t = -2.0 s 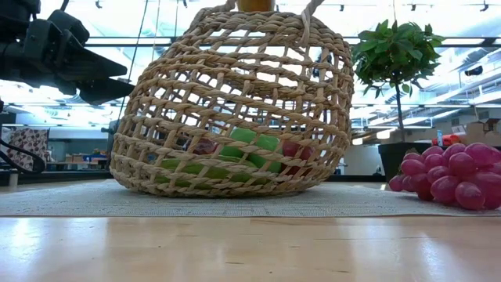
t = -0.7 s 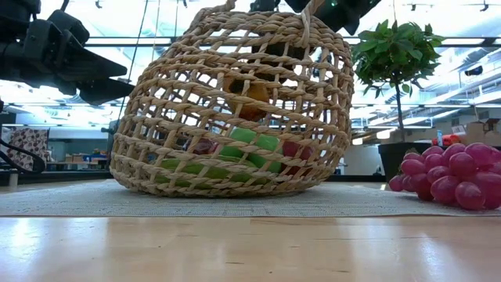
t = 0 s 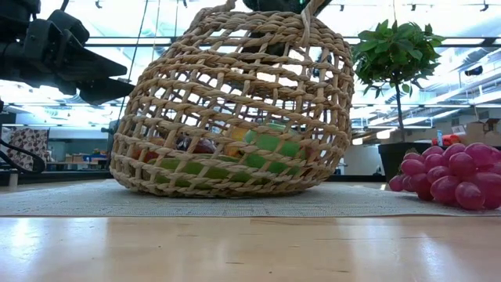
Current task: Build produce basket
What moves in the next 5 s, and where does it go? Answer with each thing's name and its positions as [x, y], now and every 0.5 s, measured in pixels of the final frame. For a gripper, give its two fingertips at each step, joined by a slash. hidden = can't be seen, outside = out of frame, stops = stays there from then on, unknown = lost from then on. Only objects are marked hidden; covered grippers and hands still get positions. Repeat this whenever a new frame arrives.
robot's right gripper: [238, 62]/[245, 73] [273, 19]/[275, 30] outside/[337, 22] [467, 26]/[446, 59] outside outside outside outside outside outside outside

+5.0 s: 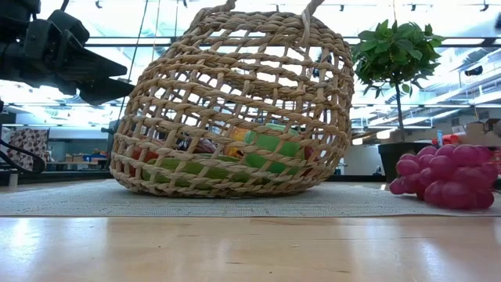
robot's right gripper: outside outside outside outside outside outside outside outside outside outside/[458, 57] outside

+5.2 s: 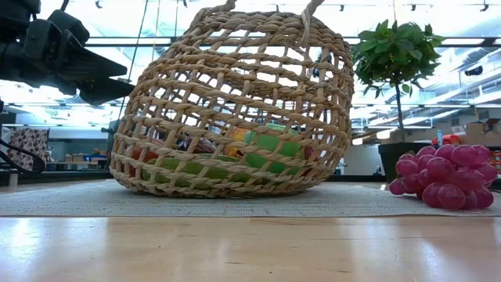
red tomato: hidden hidden hidden hidden hidden hidden [262, 2] [257, 43] [266, 76] [282, 97] [300, 116]
robot's right gripper: outside outside outside outside outside outside outside [251, 23]/[255, 42] [263, 67]/[265, 79] [262, 60]/[265, 75] outside/[281, 26]

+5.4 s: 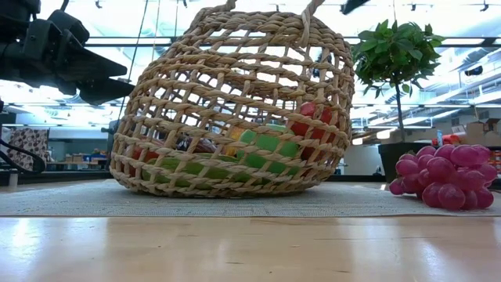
red apple: hidden hidden hidden hidden hidden hidden hidden hidden [305, 67] [312, 4] [294, 0]
robot's right gripper: outside/[345, 13] [391, 51]/[379, 68] [358, 107]/[362, 114] [327, 128]/[341, 136] [303, 139]/[317, 142] [292, 162]/[306, 164] [292, 166]/[307, 169] [289, 137]/[304, 142] [292, 39]/[304, 53] outside/[310, 5] outside

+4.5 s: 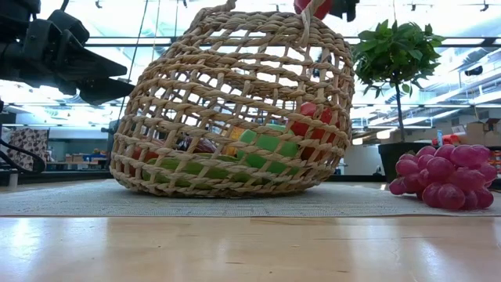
red apple: [312, 4] [294, 0] [284, 5] [266, 18] [254, 41] [250, 68] [245, 96] [234, 109] [223, 122] [217, 130] [217, 130]
robot's right gripper: outside/[310, 5] outside outside [263, 16]/outside [241, 71]/[230, 48] [239, 94]/[229, 74] [238, 94]/[233, 79] [235, 85]/[237, 70] [259, 30]/[269, 23] outside/[310, 4] outside/[361, 12]

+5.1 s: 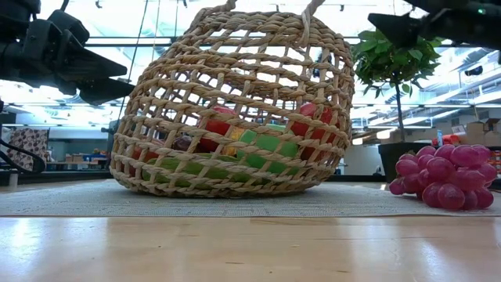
robot's right gripper: outside/[368, 15] [399, 11]/[377, 42] [369, 61]/[372, 79] [342, 97]/[354, 111] [301, 119]/[315, 130] [273, 139]/[291, 149] [263, 154]/[283, 161] [260, 157]/[280, 165] [261, 156]/[276, 164] [264, 138]/[274, 145] [262, 135]/[269, 140]

